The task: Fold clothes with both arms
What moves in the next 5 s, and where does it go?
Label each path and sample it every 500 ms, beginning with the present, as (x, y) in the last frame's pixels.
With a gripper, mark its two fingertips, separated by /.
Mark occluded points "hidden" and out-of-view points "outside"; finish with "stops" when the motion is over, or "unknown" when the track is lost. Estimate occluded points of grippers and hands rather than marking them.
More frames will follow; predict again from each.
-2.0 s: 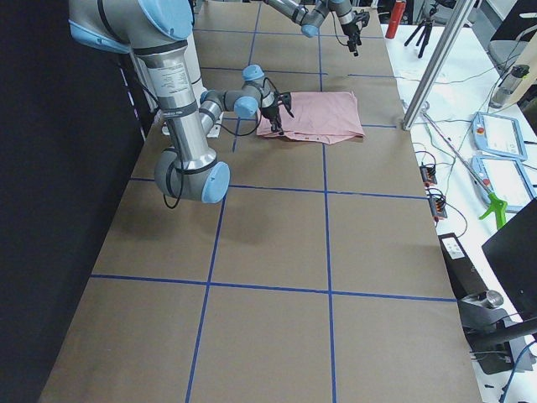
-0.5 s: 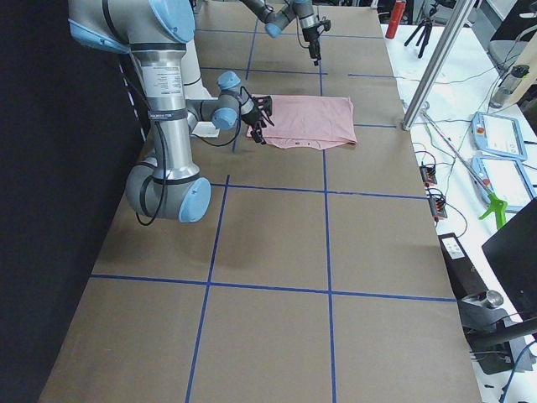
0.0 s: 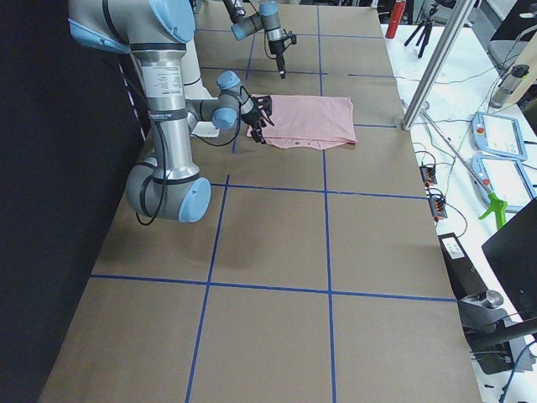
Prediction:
robot's left gripper: (274, 84)/(274, 89) (263, 92)/(263, 100) (258, 94)/(258, 101) (255, 96)/(255, 103) stops

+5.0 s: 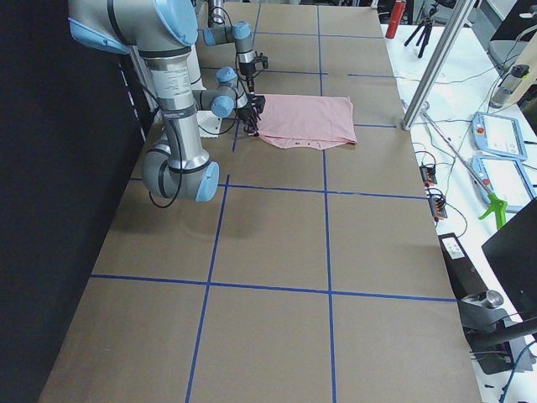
pink shirt: (304, 121) (291, 120) (279, 120) (270, 120) (273, 121) (276, 123) (279, 123) stops
robot's left gripper: (254, 100)/(254, 100) (253, 98)/(253, 98) (242, 71)/(242, 71) (237, 59)/(237, 59) (263, 77)/(263, 77) (277, 86)/(277, 86) (292, 88)/(292, 88) (316, 79)/(315, 85) (320, 70)/(317, 78) (328, 38)/(321, 47) outside/(326, 5)
robot's right gripper: (258, 133)/(257, 137) (258, 130)/(258, 131) (248, 106)/(248, 107) (241, 101)/(241, 101) (267, 111)/(267, 112) (288, 121)/(287, 122) (298, 126)/(298, 127) (318, 118)/(318, 127) (325, 112)/(326, 126) (333, 128)/(338, 143) (344, 168)/(354, 187)

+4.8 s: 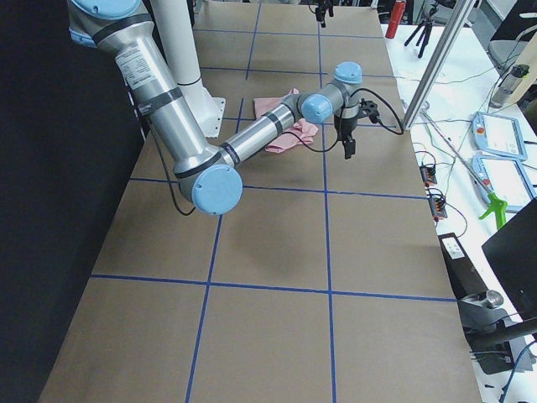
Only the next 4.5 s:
robot's left gripper: (333, 14)/(325, 24) outside outside outside outside stops
robot's right gripper: (342, 147)/(350, 164) (327, 208)/(337, 232) (291, 257)/(296, 285) (285, 254)/(286, 285) (276, 255)/(275, 286) (267, 258)/(265, 288) (265, 259)/(263, 289) (264, 260)/(261, 290) (262, 261)/(258, 292) (260, 262)/(257, 292)

